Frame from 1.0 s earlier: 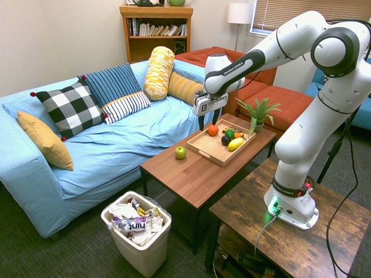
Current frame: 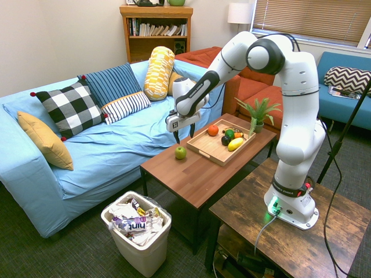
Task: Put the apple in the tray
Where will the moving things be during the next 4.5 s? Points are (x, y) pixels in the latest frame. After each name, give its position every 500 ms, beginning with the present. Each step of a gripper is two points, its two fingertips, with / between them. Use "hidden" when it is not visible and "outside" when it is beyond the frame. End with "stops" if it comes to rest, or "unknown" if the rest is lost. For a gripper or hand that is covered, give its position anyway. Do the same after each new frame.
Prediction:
green apple: (180, 153) (180, 153) (180, 153) (180, 151) (179, 147) (186, 144) (198, 141) (210, 138) (213, 139) (213, 141)
robot gripper: (179, 144)/(191, 138) (178, 149)/(191, 144) (177, 155)/(190, 150) (176, 155)/(188, 151) (175, 152)/(186, 148) (182, 149)/(192, 146) (194, 146)/(204, 143) (206, 143)/(216, 141) (208, 143)/(219, 142) (209, 141)/(222, 140)

